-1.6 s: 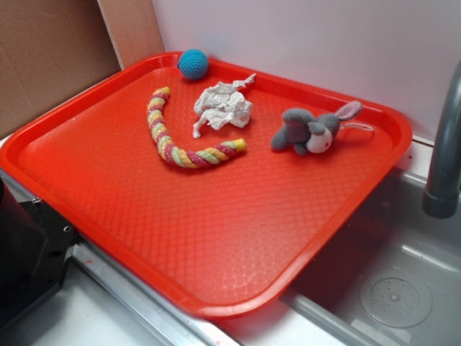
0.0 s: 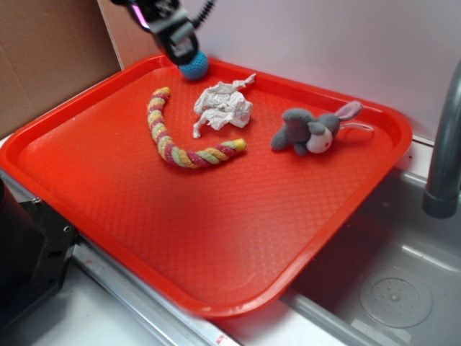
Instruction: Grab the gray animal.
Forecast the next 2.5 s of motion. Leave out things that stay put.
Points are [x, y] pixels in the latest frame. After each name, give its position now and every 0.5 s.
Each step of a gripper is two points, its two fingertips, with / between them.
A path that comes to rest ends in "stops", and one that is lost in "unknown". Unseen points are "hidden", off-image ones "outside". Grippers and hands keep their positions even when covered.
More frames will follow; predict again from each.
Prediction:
gray plush bunny: [312, 130] [312, 130] [322, 127] [330, 124] [328, 124] [326, 125]
robot's right gripper: [163, 33]/[189, 56] [249, 87]/[267, 114] [293, 117]/[310, 149] [313, 136]/[329, 169] [325, 138]/[336, 160] [291, 124]/[303, 139]

